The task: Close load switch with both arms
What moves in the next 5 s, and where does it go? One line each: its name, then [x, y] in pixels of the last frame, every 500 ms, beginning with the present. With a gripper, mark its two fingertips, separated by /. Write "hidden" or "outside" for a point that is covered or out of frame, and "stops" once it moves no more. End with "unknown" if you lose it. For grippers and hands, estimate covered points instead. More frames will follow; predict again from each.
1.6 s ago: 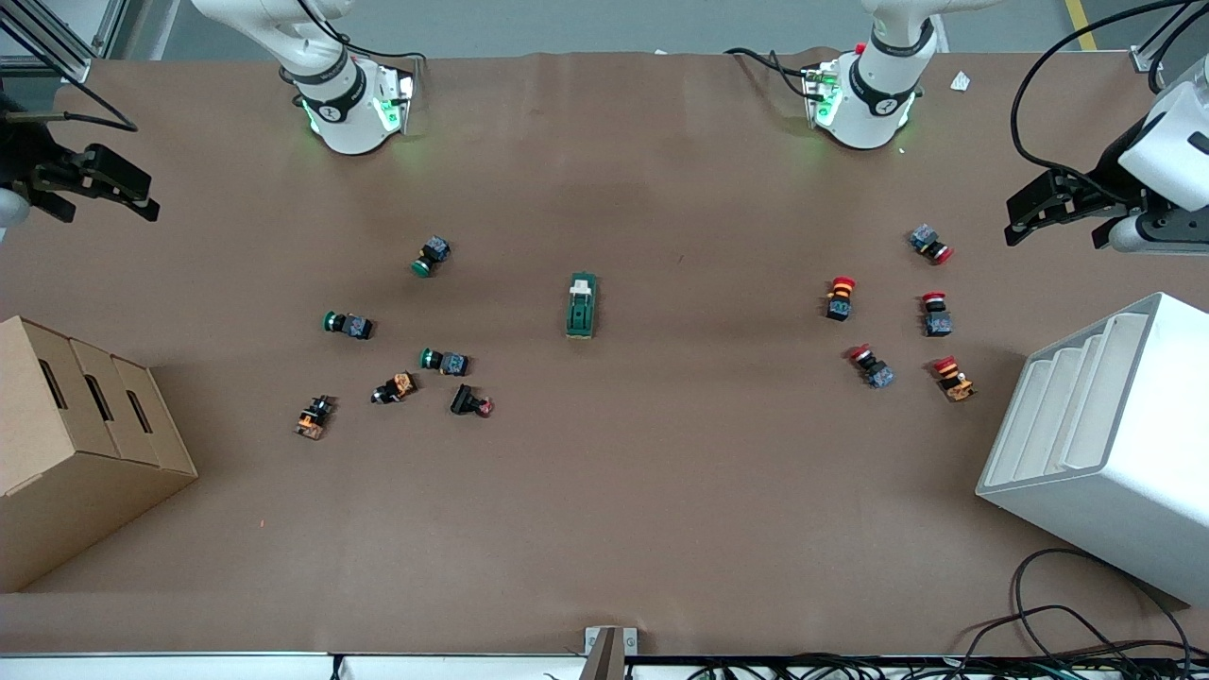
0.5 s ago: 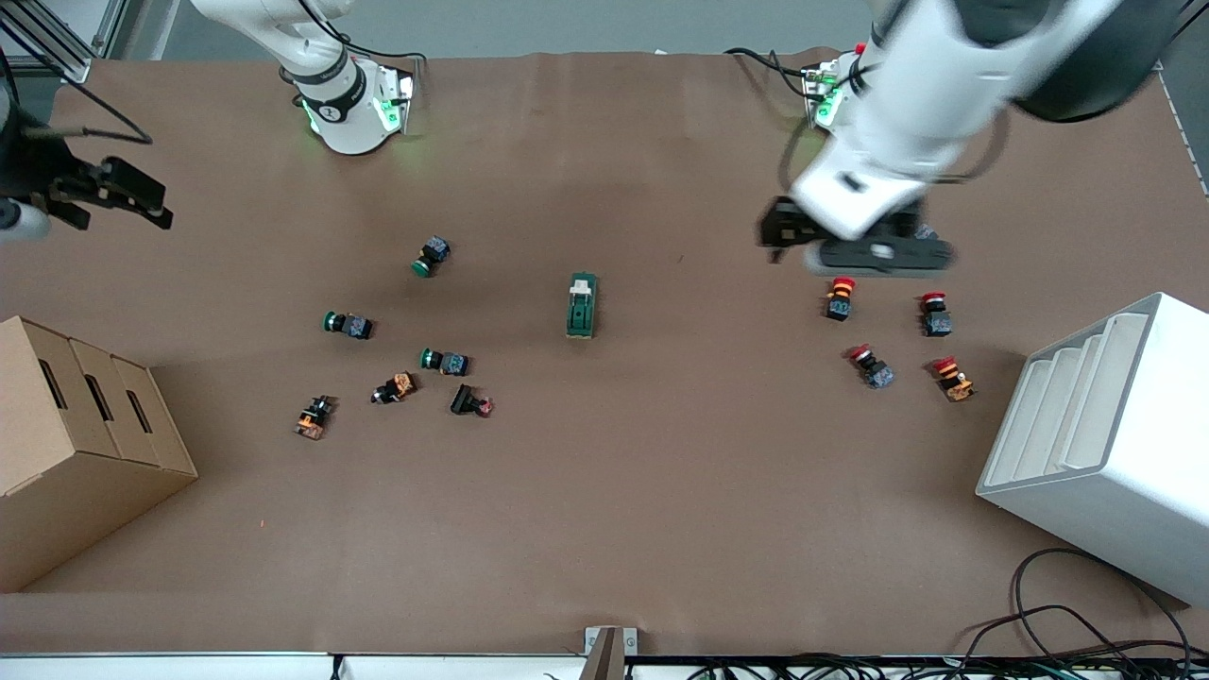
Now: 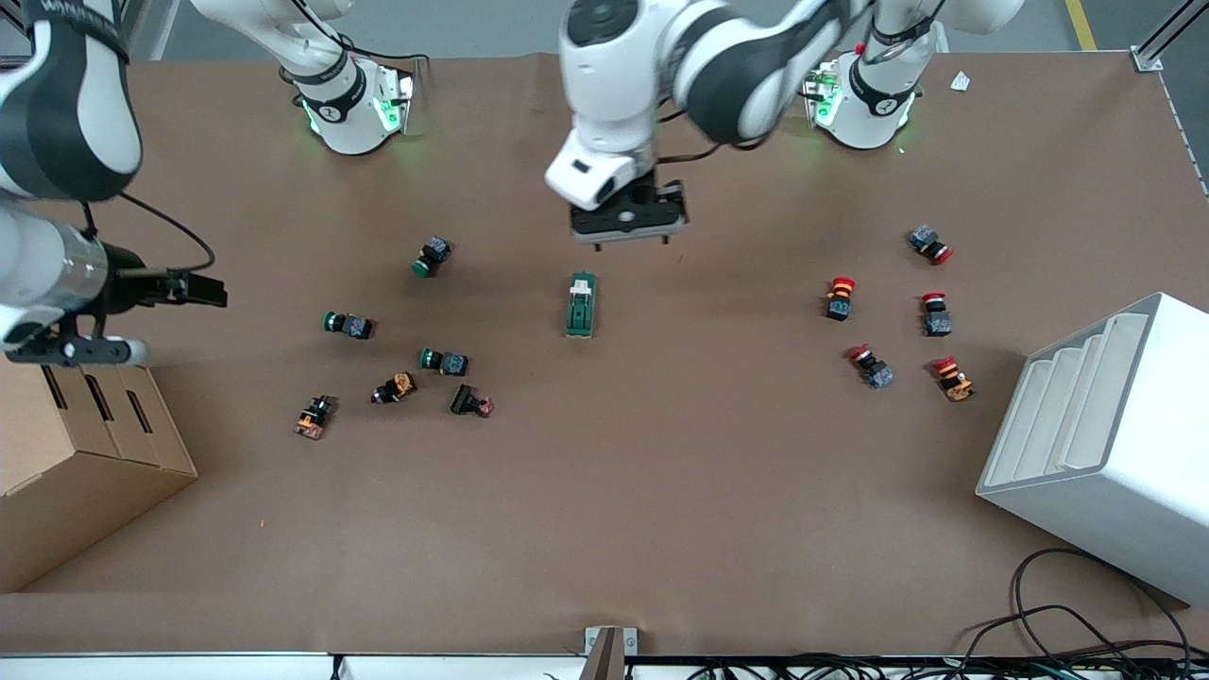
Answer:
robot's left gripper: [601, 247]/[662, 240] [563, 261]/[612, 247] [556, 281]/[601, 267] [565, 295]/[609, 284] stops
robot's right gripper: [155, 299]/[222, 299] [235, 304]/[294, 313] [393, 296]/[444, 317] [525, 284]/[566, 310] [556, 284]/[595, 309] [568, 277]/[606, 302] [573, 279]/[611, 303] [580, 280]/[617, 305] [581, 292]/[619, 319] [585, 296]/[623, 323] [582, 304]/[621, 329]

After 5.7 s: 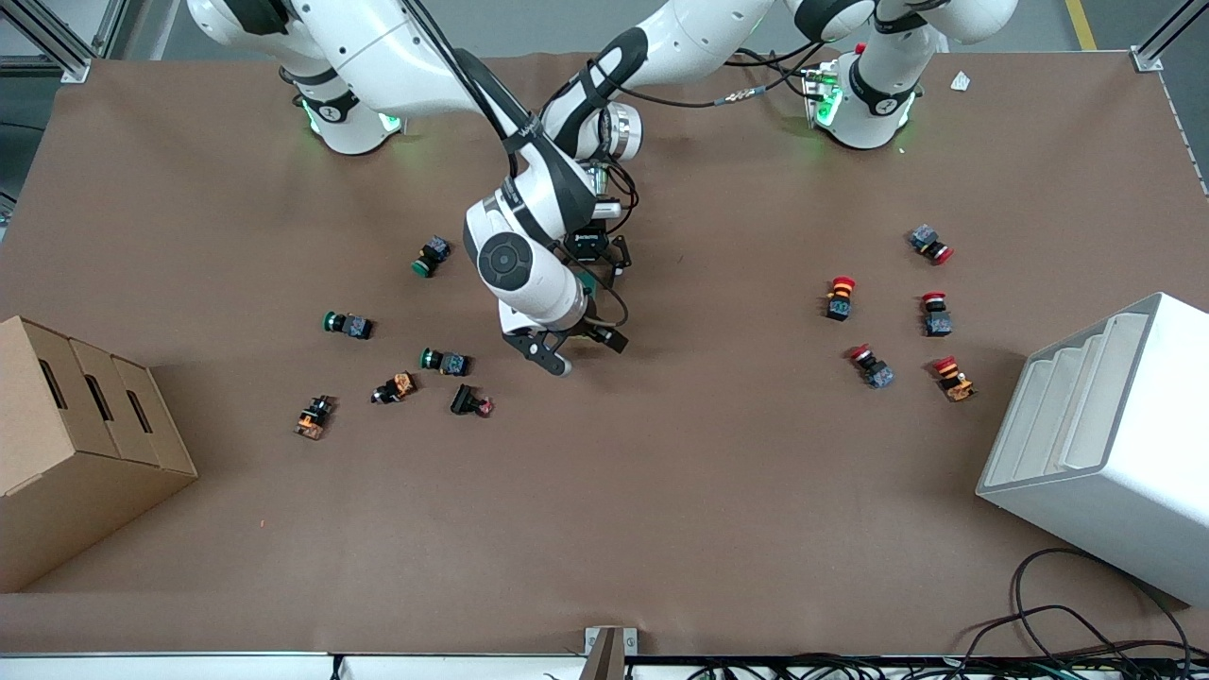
robot's left gripper: [566, 293]/[611, 292] [566, 293]/[611, 292] [566, 293]/[610, 291] [561, 293]/[606, 286] [547, 291]/[597, 279] [581, 293]/[641, 284] [687, 310]/[757, 299] [845, 319]/[921, 308] [967, 269]/[1045, 266] [998, 232]/[1075, 231] [1008, 241]/[1089, 246]
robot's right gripper: [579, 318]/[618, 343] [582, 328]/[621, 353] [556, 354]/[597, 376] [415, 382]/[469, 389] [218, 361]/[283, 351] [118, 349]/[187, 345] [133, 348]/[202, 342] [123, 334]/[193, 329] [80, 302]/[155, 297] [42, 273]/[122, 269] [15, 254]/[98, 252]

